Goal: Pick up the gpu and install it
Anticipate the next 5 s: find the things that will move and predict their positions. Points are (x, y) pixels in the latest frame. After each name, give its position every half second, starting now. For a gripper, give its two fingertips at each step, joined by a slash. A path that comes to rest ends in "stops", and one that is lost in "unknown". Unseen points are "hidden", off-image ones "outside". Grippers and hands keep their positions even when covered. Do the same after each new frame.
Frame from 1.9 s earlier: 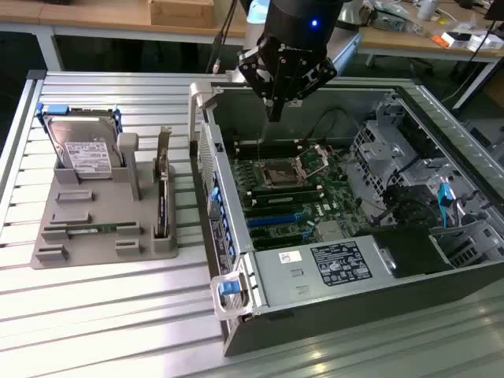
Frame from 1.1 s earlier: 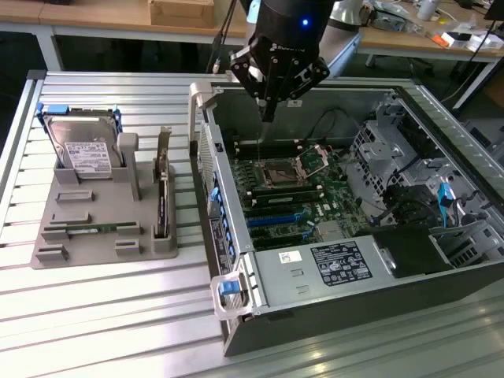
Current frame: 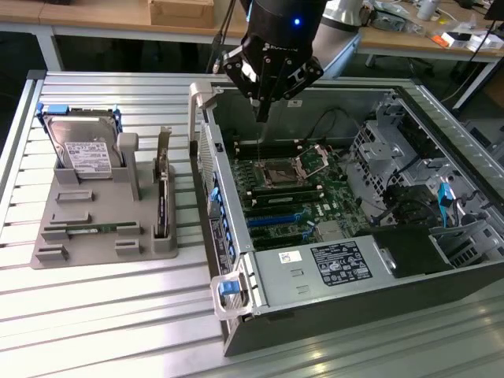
gripper: (261, 119)/(261, 119) (256, 119)/(256, 119) (252, 119)/(251, 119) (248, 119)/(248, 119) (244, 119)/(244, 119) (240, 119)/(240, 119) (235, 120)/(235, 120) (231, 120)/(230, 120) (227, 120)/(226, 120) (224, 120)/(223, 120) (219, 120)/(219, 120)

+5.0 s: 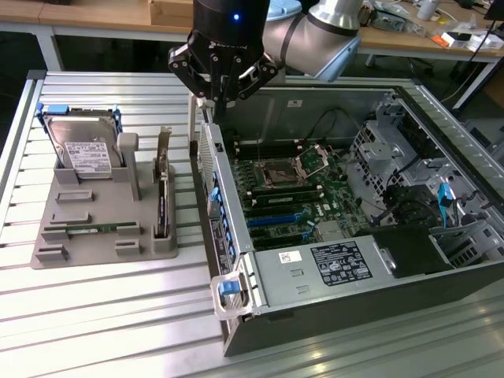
gripper: (219, 120)/(219, 120) (216, 120)/(215, 120) (211, 120)/(211, 120) (209, 120)/(208, 120) (204, 120)/(204, 120) (201, 120)/(200, 120) (198, 120)/(197, 120) (194, 120)/(194, 120) (191, 121)/(190, 121) (186, 121)/(185, 121) (182, 121)/(181, 121)

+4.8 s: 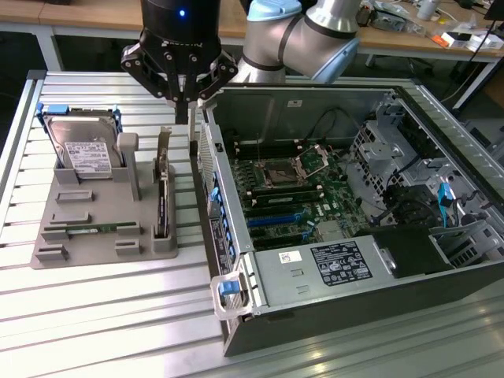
gripper: (183, 121)/(183, 121) (179, 121)/(178, 121) (176, 121)/(176, 121) (175, 121)/(175, 121) (175, 121)/(175, 121) (180, 121)/(170, 121) (194, 119)/(155, 119) (197, 119)/(152, 118) (195, 121)/(151, 120) (193, 125)/(149, 125) (190, 134)/(153, 134)

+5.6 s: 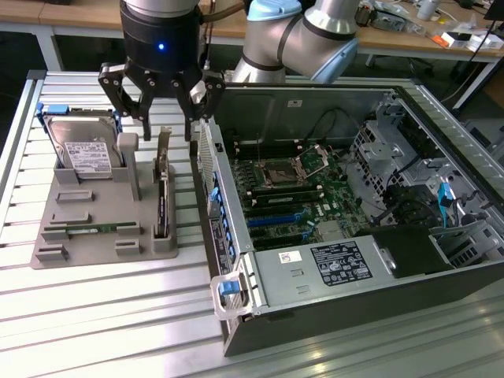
gripper: (187, 138)/(151, 138) (185, 141)/(149, 141) (183, 145)/(148, 145) (182, 150)/(148, 150) (182, 153)/(148, 153) (182, 156)/(148, 157) (182, 159)/(149, 159) (182, 161)/(149, 162) (182, 164)/(149, 165) (182, 167)/(149, 168) (182, 170)/(150, 170)

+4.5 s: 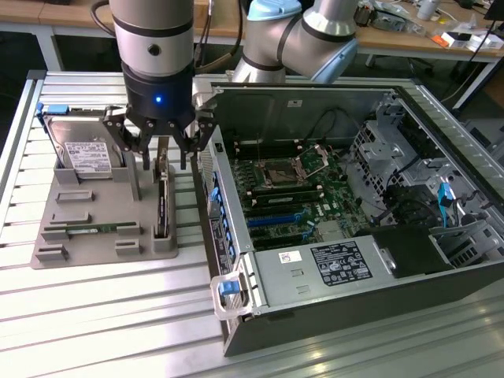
gripper: (182, 167)/(149, 168) (182, 170)/(150, 170) (182, 172)/(150, 173) (182, 174)/(150, 175) (181, 176)/(149, 177) (181, 179)/(150, 180) (181, 182)/(150, 183) (181, 183)/(150, 185) (180, 186)/(149, 187) stops

